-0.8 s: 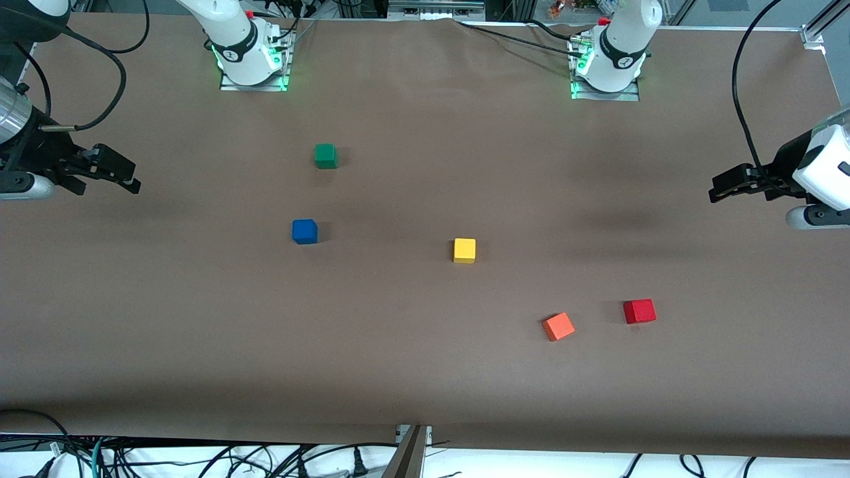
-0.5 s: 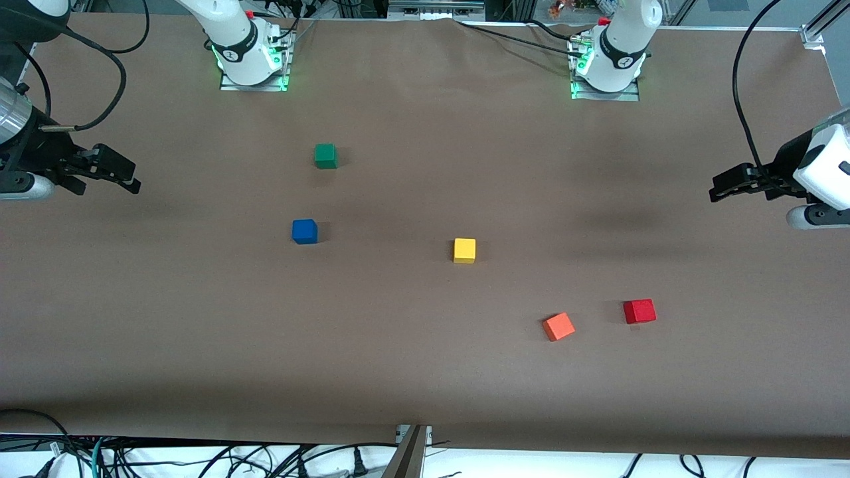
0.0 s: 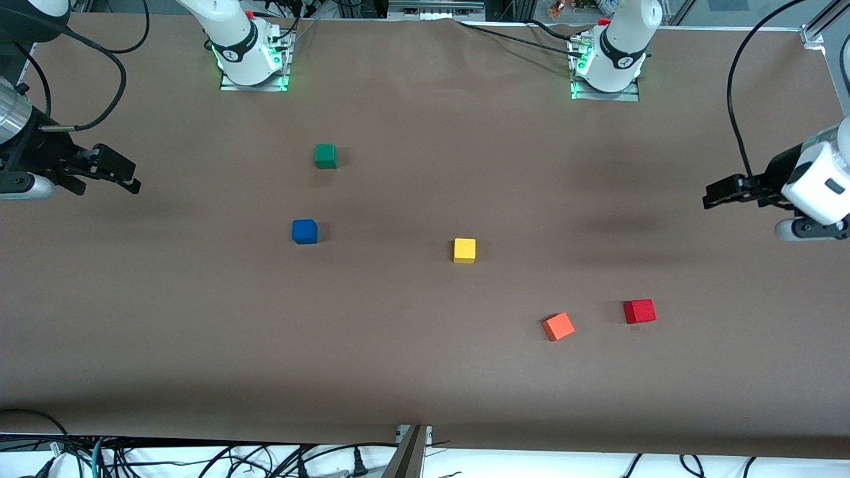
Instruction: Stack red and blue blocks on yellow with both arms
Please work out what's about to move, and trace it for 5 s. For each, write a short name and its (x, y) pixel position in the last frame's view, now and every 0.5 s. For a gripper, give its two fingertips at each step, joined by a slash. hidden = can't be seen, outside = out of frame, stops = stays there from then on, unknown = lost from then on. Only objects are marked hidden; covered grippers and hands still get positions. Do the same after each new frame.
blue block: (304, 231) (304, 231) (304, 231) (304, 231) (304, 231) (307, 232) (305, 234) (278, 240) (267, 255) (269, 260) (280, 260)
red block: (639, 311) (639, 311) (639, 311) (639, 311) (639, 311) (634, 315) (574, 299) (484, 256) (467, 244) stops
robot's left gripper: (706, 203)/(755, 202) (673, 247)/(717, 245) (639, 277)/(677, 276) (624, 297)/(659, 296) (622, 309)/(657, 308) (628, 314)/(648, 313) (572, 308)/(594, 310) (472, 258)/(494, 263) (454, 242)/(475, 248) stops
robot's right gripper: (86, 191)/(136, 190) (95, 191)/(144, 189) (169, 210)/(213, 206) (243, 247)/(282, 244) (277, 243)/(312, 242) (291, 233)/(321, 232) (296, 233)/(316, 232) (266, 237)/(289, 237) (253, 252)/(277, 252) (255, 259)/(280, 259) (259, 259)/(283, 259)

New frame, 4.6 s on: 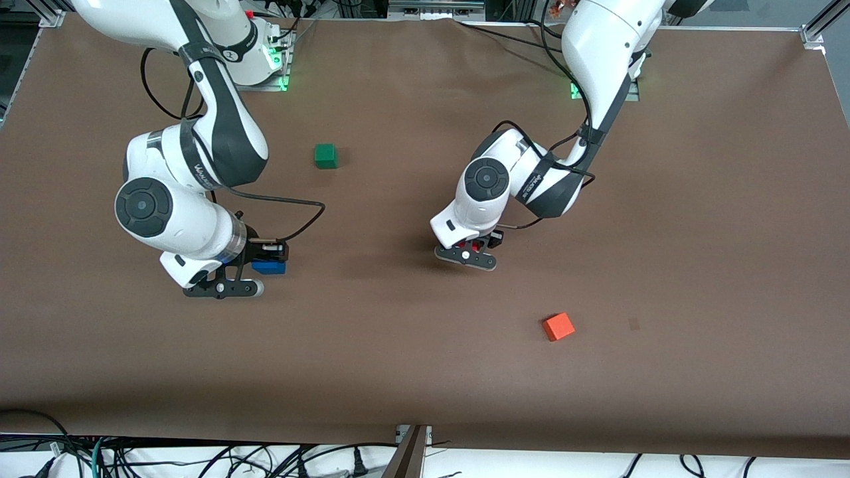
blue block: (270, 262) (283, 260) (296, 258) (365, 243) (452, 227) (466, 230) (469, 235) stops
robot's left gripper: (455, 239)/(476, 244) (453, 241)/(480, 245) (480, 249)/(522, 248) (614, 287)/(662, 283) (715, 262)/(765, 258) (700, 235)/(750, 232) (704, 208)/(756, 207) (703, 193)/(756, 191) stops
robot's right gripper: (256, 259)/(280, 259) (259, 260)/(283, 260) (265, 260)/(290, 260) (343, 241)/(367, 246) (443, 219)/(466, 226) (459, 221)/(480, 228) (458, 230)/(479, 236) (458, 233)/(480, 239) (445, 230)/(481, 241) (373, 228)/(414, 245) (230, 238)/(274, 250)

